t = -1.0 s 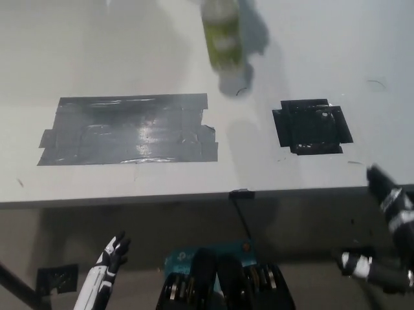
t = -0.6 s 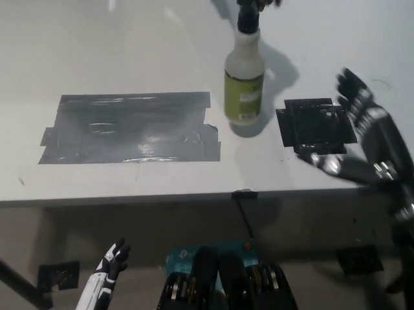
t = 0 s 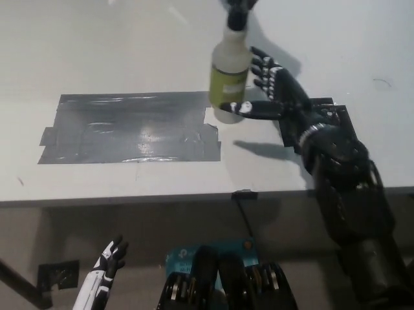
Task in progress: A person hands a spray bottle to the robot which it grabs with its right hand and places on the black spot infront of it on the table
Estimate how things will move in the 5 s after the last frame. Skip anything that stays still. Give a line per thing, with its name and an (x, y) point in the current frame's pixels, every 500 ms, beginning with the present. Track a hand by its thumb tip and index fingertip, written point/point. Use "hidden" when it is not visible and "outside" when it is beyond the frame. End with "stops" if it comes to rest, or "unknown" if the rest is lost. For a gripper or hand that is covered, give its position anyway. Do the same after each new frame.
spray bottle with green label: (231, 60) (230, 61) (228, 57) (225, 54) (253, 42) (313, 16) (317, 50) (325, 65) (326, 71) (320, 77) (330, 87)
left robot hand: (124, 263)/(121, 236) (124, 258)/(121, 231) (125, 253)/(122, 225) (123, 251)/(119, 224) (121, 253)/(118, 225) (118, 254)/(115, 227) (118, 251)/(114, 224) (117, 247)/(113, 221) (116, 244)/(112, 219) (116, 247)/(112, 221) (111, 250)/(107, 223)
right robot hand: (220, 107)/(252, 48) (209, 92)/(241, 44) (199, 79)/(235, 35) (201, 70)/(229, 40) (226, 57)/(258, 31) (284, 27)/(322, 3) (289, 58)/(324, 36) (297, 74)/(331, 53) (300, 89)/(333, 56) (300, 112)/(329, 67) (302, 129)/(338, 96)
human hand: (248, 7)/(254, 1) (240, 7)/(246, 1) (241, 5)/(246, 1) (241, 8)/(252, 2) outside outside outside outside outside outside outside

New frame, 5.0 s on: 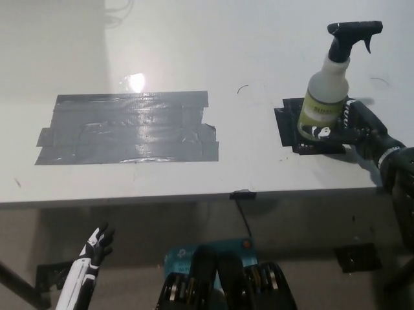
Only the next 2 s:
left robot hand: (111, 250)/(107, 223) (108, 252)/(103, 225) (112, 251)/(107, 224) (123, 255)/(119, 228) (126, 260)/(122, 233)
right robot hand: (302, 129)/(338, 96) (342, 152)/(356, 101) (349, 206)/(378, 138) (316, 293)/(353, 209) (307, 298)/(342, 229)

